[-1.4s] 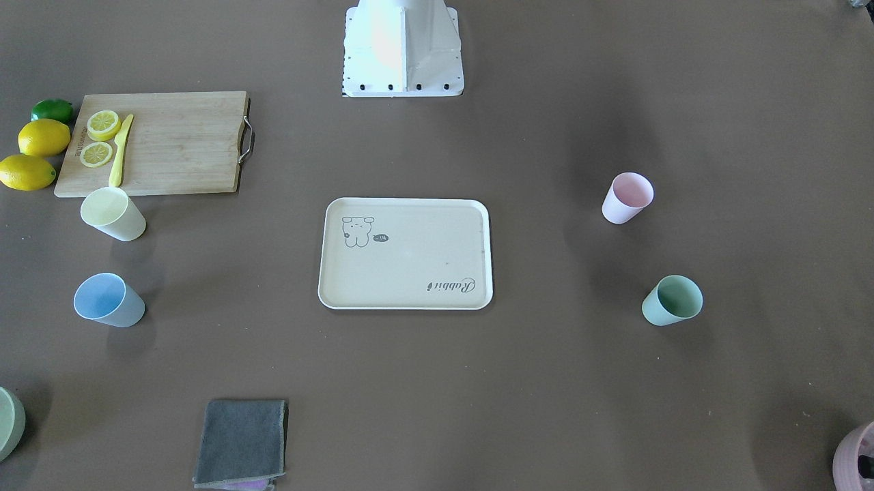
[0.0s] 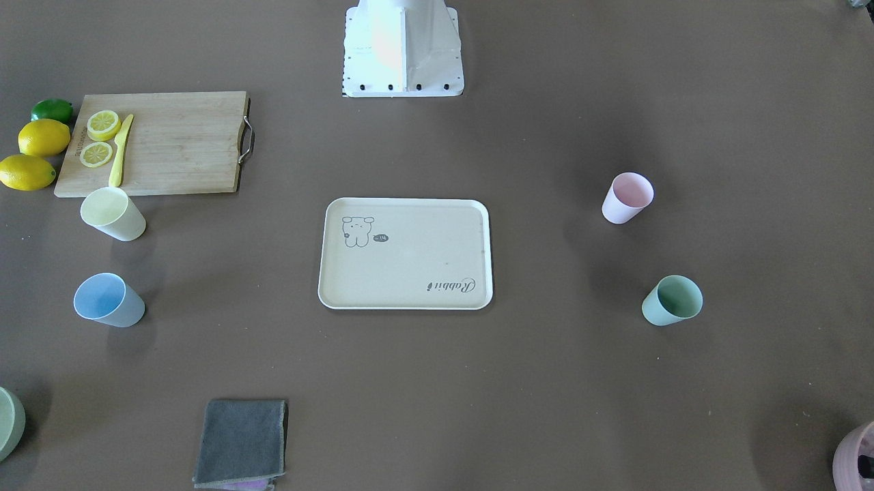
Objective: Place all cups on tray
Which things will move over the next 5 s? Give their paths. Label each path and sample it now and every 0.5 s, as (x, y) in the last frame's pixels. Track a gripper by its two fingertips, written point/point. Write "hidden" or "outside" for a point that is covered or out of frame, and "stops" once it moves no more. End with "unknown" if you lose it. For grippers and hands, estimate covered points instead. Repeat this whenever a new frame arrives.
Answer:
green cup: (672, 300) (672, 300) (672, 300) (672, 300) (671, 296) (654, 289) (589, 279) (524, 269) (471, 261) stops
robot's left gripper: outside outside/(867, 237) (808, 284)/(755, 271) (743, 296)/(697, 284) (721, 300)/(683, 290) (686, 297)/(685, 297) (625, 295)/(624, 295) (516, 270)/(514, 270) (488, 261)/(485, 261) (520, 254)/(486, 252) (645, 210)/(591, 202)
robot's right gripper: outside outside (29, 275)/outside (45, 275)/outside (43, 277)/outside (41, 278)/outside (41, 278)/outside (41, 278)/outside (43, 278)/outside stops

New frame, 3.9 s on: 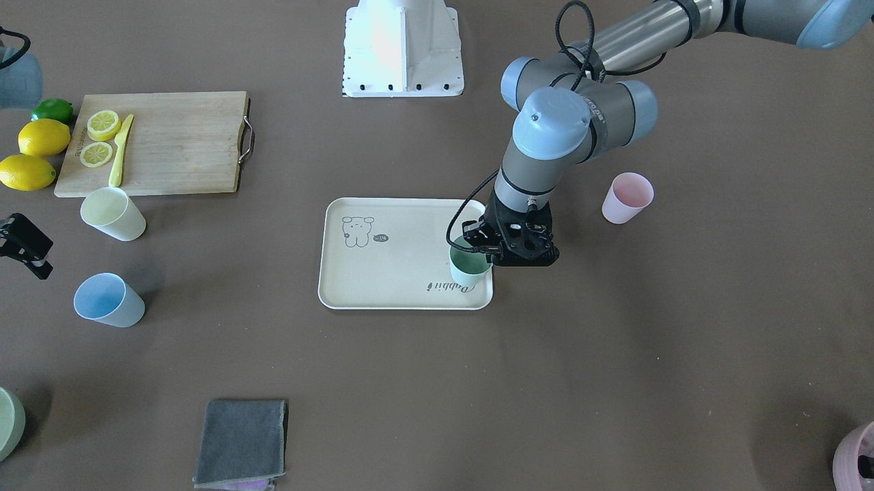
pink cup: (627, 198) (627, 198) (627, 198) (627, 198) (627, 198) (627, 198) (596, 199) (544, 202) (473, 206) (462, 208) (458, 211)
robot's left gripper: (489, 261)/(487, 261) (506, 258)/(479, 257) (628, 217)/(573, 209) (689, 208)/(639, 198) (686, 211)/(639, 200) (666, 205)/(628, 196) (628, 201)/(627, 200) (551, 201)/(549, 201) (488, 207)/(486, 207) (474, 213)/(471, 212) (492, 211)/(460, 205)
robot's right gripper: (42, 278)/outside (45, 278)/outside (49, 277)/outside (50, 276)/outside (52, 276)/outside (55, 277)/outside (57, 277)/outside (60, 276)/outside (64, 276)/(2, 277) (70, 275)/(8, 277) (83, 279)/(20, 282)

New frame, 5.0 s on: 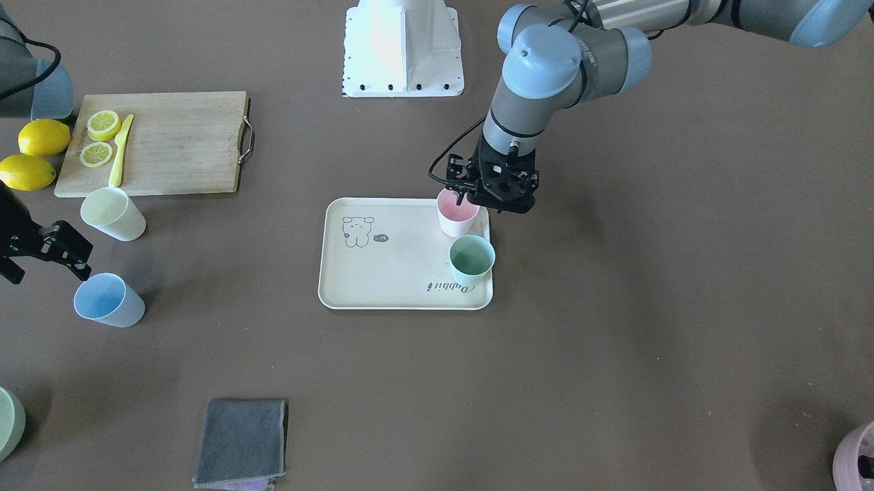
blue cup: (109, 300) (109, 300) (109, 300) (109, 300) (109, 300) (175, 290) (256, 278) (315, 270) (324, 269) (333, 268) (340, 267)
robot's left gripper: (496, 212)/(461, 205) (617, 234)/(560, 222) (687, 245)/(627, 230) (690, 246)/(630, 231) (691, 246)/(630, 231) (705, 249)/(644, 234) (794, 257)/(728, 240) (816, 258)/(750, 240) stops
robot's right gripper: (84, 280)/(21, 284) (108, 313)/(47, 317) (121, 307)/(63, 313) (99, 297)/(46, 303) (100, 303)/(78, 305) (124, 313)/(122, 313) (224, 295)/(223, 295) (307, 267)/(305, 267) (325, 266)/(322, 265) (323, 272)/(276, 267) (181, 243)/(122, 246)

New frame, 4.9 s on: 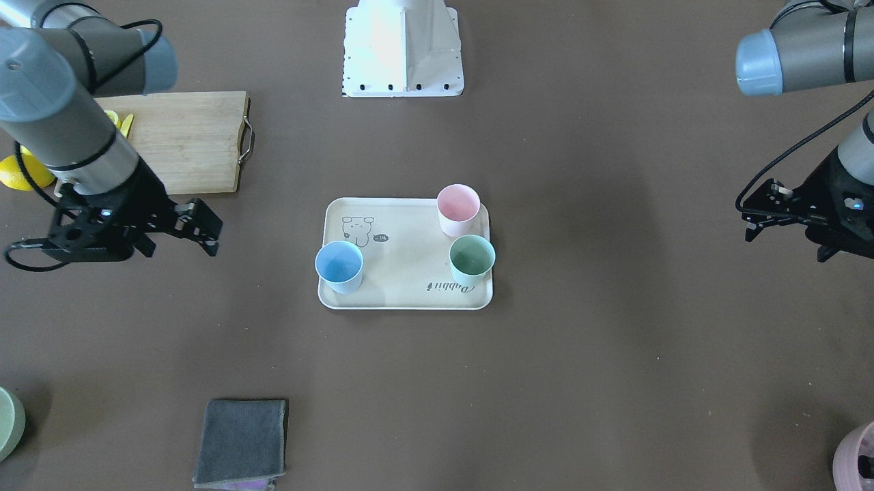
pale yellow cup: hidden hidden (113, 214) (113, 214) (113, 214) (113, 214) (125, 213) (210, 204) (295, 194) (350, 191) (348, 199)
robot's right gripper: (215, 255)/(156, 256) (106, 211)/(48, 218) (77, 204)/(24, 212) (81, 220)/(52, 224) (97, 216)/(68, 220) (103, 212)/(73, 216) (105, 215)/(93, 216) (170, 225)/(168, 225) (302, 200)/(300, 200) (336, 193)/(334, 193) (338, 205)/(330, 205)

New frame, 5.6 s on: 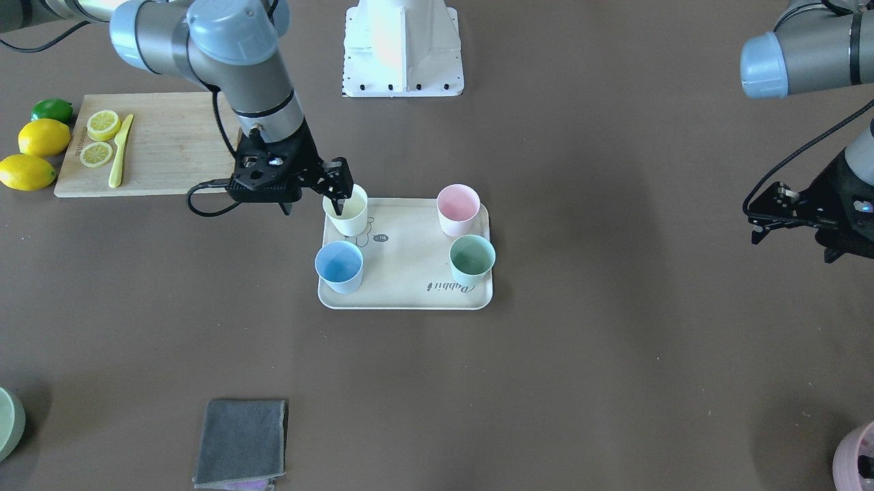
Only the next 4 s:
robot's left gripper: (822, 258)/(754, 241) outside/(845, 222) outside outside outside outside stops
robot's right gripper: (336, 214)/(294, 214) (191, 251)/(129, 256) outside outside outside outside stops

